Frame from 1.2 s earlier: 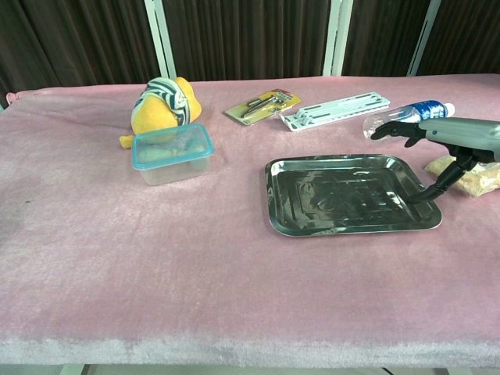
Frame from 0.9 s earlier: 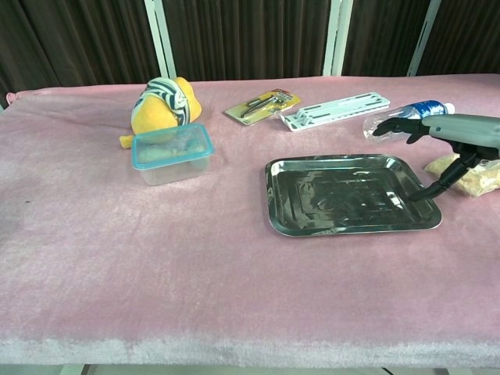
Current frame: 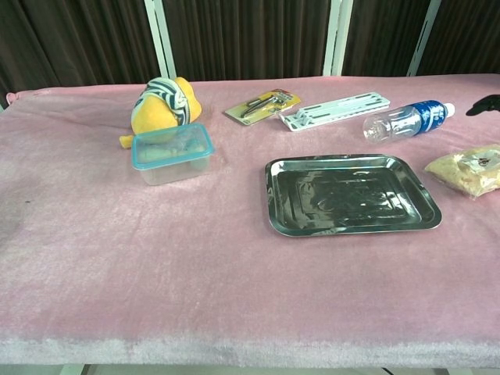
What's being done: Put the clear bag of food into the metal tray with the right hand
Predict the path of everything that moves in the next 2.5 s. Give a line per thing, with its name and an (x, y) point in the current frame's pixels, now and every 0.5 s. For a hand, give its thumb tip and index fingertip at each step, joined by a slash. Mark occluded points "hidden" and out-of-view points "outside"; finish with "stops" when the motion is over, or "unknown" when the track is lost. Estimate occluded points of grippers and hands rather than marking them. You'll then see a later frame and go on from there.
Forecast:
clear bag of food: (473, 170) (473, 170) (473, 151) (425, 147) (398, 181) (395, 194)
right robot hand: (498, 173)/(466, 114) (494, 188)/(465, 142) (479, 159)/(460, 136) (435, 154)/(410, 128) (443, 151)/(414, 83) outside

